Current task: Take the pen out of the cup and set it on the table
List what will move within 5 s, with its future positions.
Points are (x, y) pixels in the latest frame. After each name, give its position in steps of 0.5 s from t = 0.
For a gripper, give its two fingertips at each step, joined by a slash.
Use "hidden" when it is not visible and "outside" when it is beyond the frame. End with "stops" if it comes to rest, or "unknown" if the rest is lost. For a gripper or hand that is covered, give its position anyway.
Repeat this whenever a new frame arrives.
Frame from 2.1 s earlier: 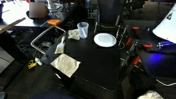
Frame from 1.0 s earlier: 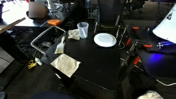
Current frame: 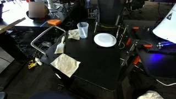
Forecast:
gripper: outside outside outside (102, 3)/(95, 6) (100, 12)/(92, 16) (94, 18)/(86, 22) (90, 20)/(82, 23) (90, 21)/(82, 24) (86, 22)/(82, 24) (85, 24)/(82, 25) (84, 25)/(81, 26)

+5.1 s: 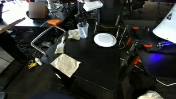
white marker pen with black cap: (83, 30) (83, 30) (82, 30) (81, 26) (79, 17) (78, 8) (83, 8) (91, 21) (100, 36) (101, 44) (98, 49)
gripper: (84, 25)/(81, 26) (83, 25)/(80, 26) (82, 26)/(80, 26) (81, 21)/(79, 22) (80, 10)/(78, 10) outside outside (91, 10)/(91, 10) (99, 29)/(99, 30) (100, 38)/(100, 40) (96, 42)/(96, 44)

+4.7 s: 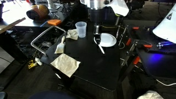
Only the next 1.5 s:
white marker pen with black cap: (100, 46) (97, 50) (95, 52) (95, 51)
gripper: (99, 40)/(98, 42) (95, 43)/(95, 45) (94, 39)/(91, 45) (93, 36)/(89, 45)

